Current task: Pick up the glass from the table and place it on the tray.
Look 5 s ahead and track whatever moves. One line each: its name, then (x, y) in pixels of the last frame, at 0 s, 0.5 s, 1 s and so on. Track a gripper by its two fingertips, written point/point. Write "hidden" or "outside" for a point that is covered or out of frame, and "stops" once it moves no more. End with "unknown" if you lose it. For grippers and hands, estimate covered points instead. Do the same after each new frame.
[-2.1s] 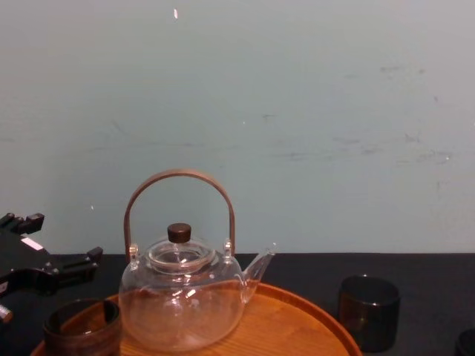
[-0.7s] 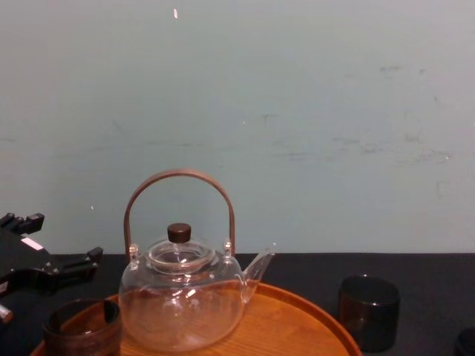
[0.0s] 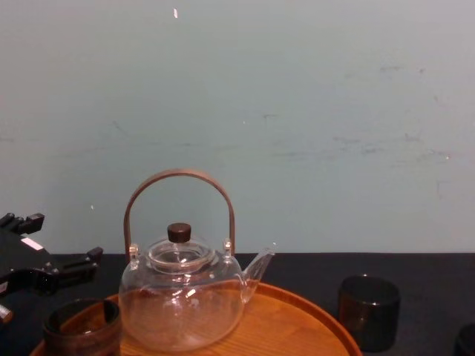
dark tinted glass: (468, 343) (453, 314) (385, 303) (334, 311) (294, 333) (284, 342) (282, 347) (279, 353) stops
right gripper: outside (442, 311)/(474, 279) (367, 300)/(404, 261) (313, 314)/(350, 269) (272, 347)/(308, 296) (263, 354)/(299, 315) (263, 355)/(298, 332) (263, 355)/(298, 349) (270, 355)/(305, 348) (278, 355)/(311, 347) (286, 355)/(318, 346)

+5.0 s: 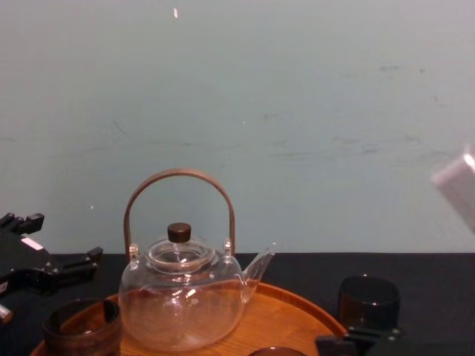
right gripper: (286, 355)/(318, 346) (368, 355)/(397, 336) (402, 347)/(432, 322) (404, 332)/(439, 306) (406, 317)/(445, 290) (387, 311)/(429, 284) (366, 309)/(408, 282) (352, 310)/(393, 284) (344, 311)/(385, 286) (341, 312)/(383, 286) (342, 312)/(381, 287)

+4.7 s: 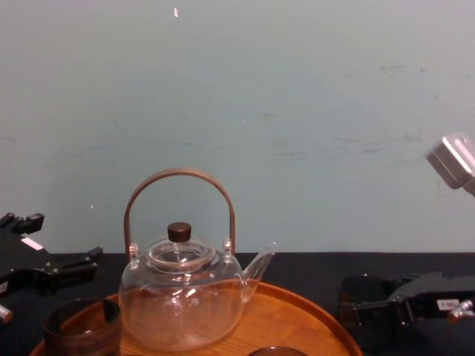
dark tinted glass: (369, 312) (369, 312) (371, 299) (368, 251) (345, 225) (323, 239) (310, 265) (298, 290) (295, 300) (296, 306) (298, 308)
right gripper: (341, 312)/(382, 286) (342, 312)/(380, 287) (347, 299)/(383, 275) (347, 250)/(384, 226) (324, 225)/(361, 199) (302, 240)/(338, 212) (288, 267)/(324, 236) (274, 294)/(310, 260) (271, 303)/(307, 269) (272, 310)/(307, 275) (273, 313)/(308, 278)

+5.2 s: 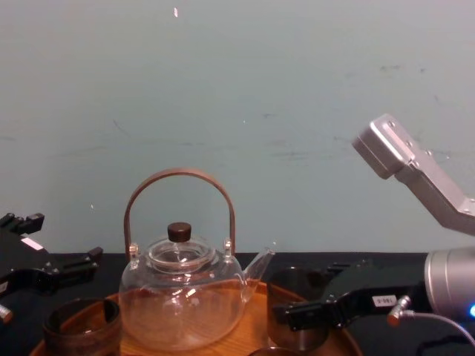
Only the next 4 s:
dark tinted glass: (298, 309) (295, 320) stops
right gripper: (274, 314)/(309, 279) (273, 314)/(312, 276) (275, 312)/(314, 274) (278, 310)/(315, 273) (319, 299)/(356, 264) (377, 279)/(417, 247) (432, 254)/(473, 227) (434, 244)/(474, 221) (424, 255)/(474, 233)

